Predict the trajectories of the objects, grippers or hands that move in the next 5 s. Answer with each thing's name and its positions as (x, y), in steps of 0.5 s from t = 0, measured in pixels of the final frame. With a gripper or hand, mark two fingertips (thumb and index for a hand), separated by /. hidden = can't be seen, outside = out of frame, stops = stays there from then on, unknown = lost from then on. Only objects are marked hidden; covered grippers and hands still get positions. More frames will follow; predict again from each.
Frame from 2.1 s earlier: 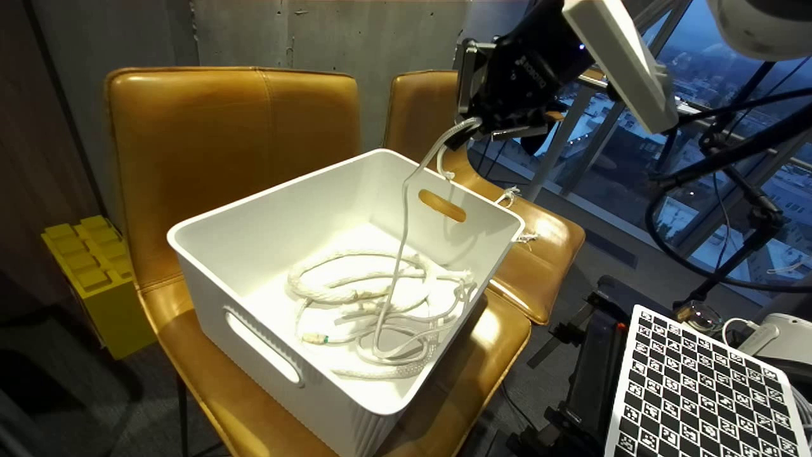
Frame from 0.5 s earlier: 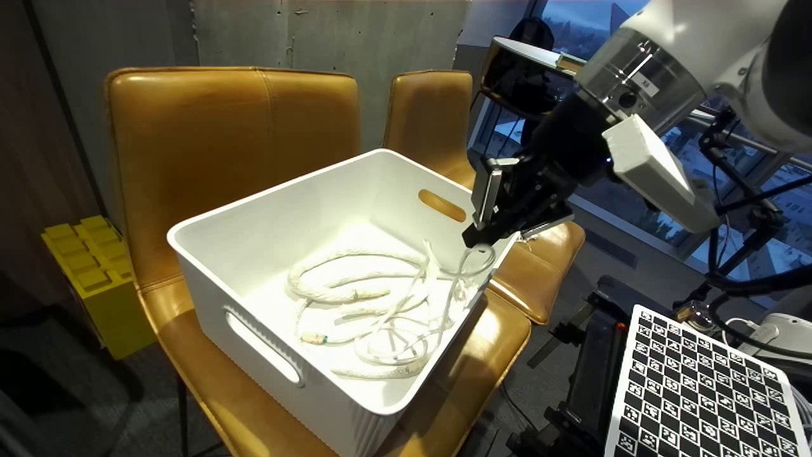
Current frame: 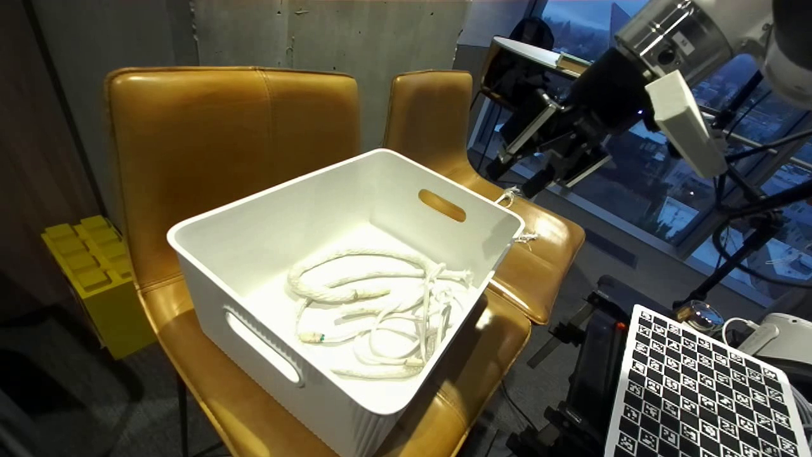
white handheld controller: hidden (794, 170) (766, 177) (745, 190) (737, 196) (731, 206) (730, 212) hidden hidden hidden hidden
human hand: outside (789, 171)/(772, 172) (760, 177)/(740, 177) (742, 191)/(723, 193) (736, 197)/(717, 200) (730, 205)/(711, 207) (731, 211)/(712, 214) outside outside outside outside
gripper: (523, 194)/(491, 179) (585, 164)/(557, 149) (580, 147)/(553, 126) (548, 176)/(519, 160) (529, 187)/(499, 173) (520, 196)/(491, 183) (510, 212)/(484, 202) (496, 210)/(486, 206) (493, 208)/(490, 206) (479, 198)/(476, 197) (453, 178)/(449, 178)

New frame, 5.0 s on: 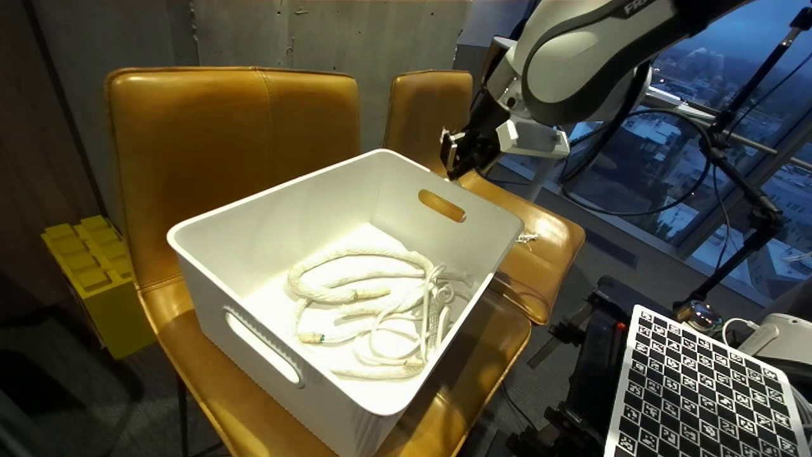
white rope with knotted end: hidden (449, 165) (451, 132) (450, 107) (439, 116) (420, 140) (371, 280) (362, 301) stops
white handheld controller: hidden hidden hidden hidden hidden hidden hidden hidden (799, 176) (790, 193) (780, 203)
human hand: outside outside outside outside outside outside outside outside (796, 179)/(777, 179) (793, 196)/(775, 199) (783, 206)/(765, 209)
gripper: (453, 178)/(449, 178) (431, 145)/(426, 145) (429, 58)/(422, 57) outside outside outside (416, 95)/(391, 95) (490, 171)/(447, 180) (547, 158)/(513, 153) (565, 170)/(534, 164) (558, 209)/(524, 199)

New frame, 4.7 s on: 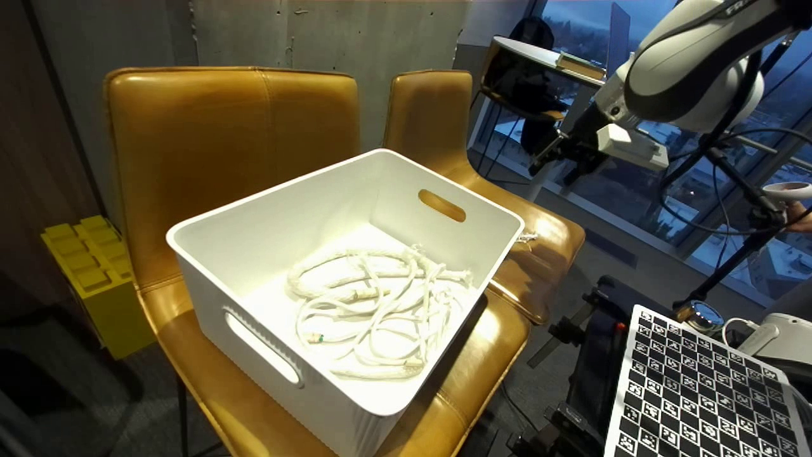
white rope with frayed end: (524, 239) (524, 239) (524, 239) (524, 239) (523, 239) (516, 228) (493, 188) (463, 135) (427, 78) (340, 152) (369, 208)
white handheld controller: (787, 199) (777, 205) (767, 212) (761, 216) (766, 211) (784, 188) hidden hidden hidden hidden hidden
human hand: (792, 203)/(774, 207) (779, 208)/(760, 211) (766, 213)/(746, 215) (758, 216)/(738, 217) (763, 212)/(742, 213) (780, 188)/(759, 187) (802, 155)/(787, 151) outside outside outside outside
gripper: (564, 182)/(532, 174) (554, 220)/(520, 209) (540, 235)/(507, 224) (535, 239)/(504, 229) (526, 233)/(510, 229) (522, 224)/(519, 222) (502, 170)/(499, 169) (474, 95)/(470, 92) outside outside (451, 61)/(443, 56)

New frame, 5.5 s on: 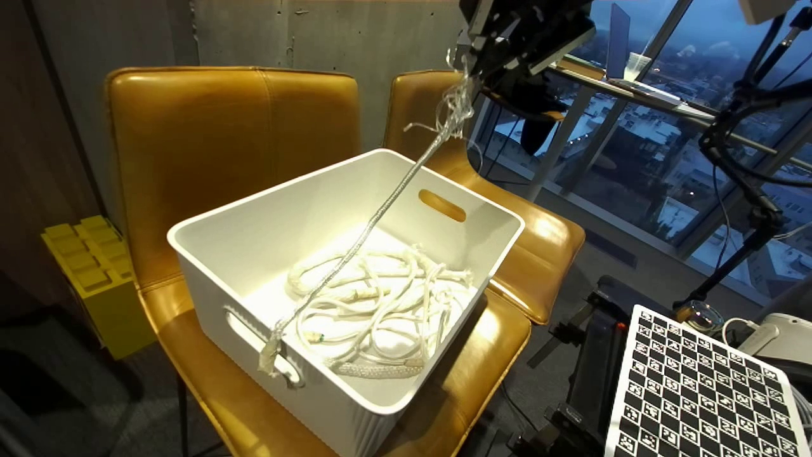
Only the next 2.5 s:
white rope with frayed end: (382, 211) (426, 200) (444, 214) (423, 266) (415, 292) (416, 293)
gripper: (473, 77)/(466, 74) (504, 45)/(498, 41) (501, 86)/(495, 83) (492, 107)/(481, 103) (509, 114)/(472, 97) (581, 146)/(541, 125)

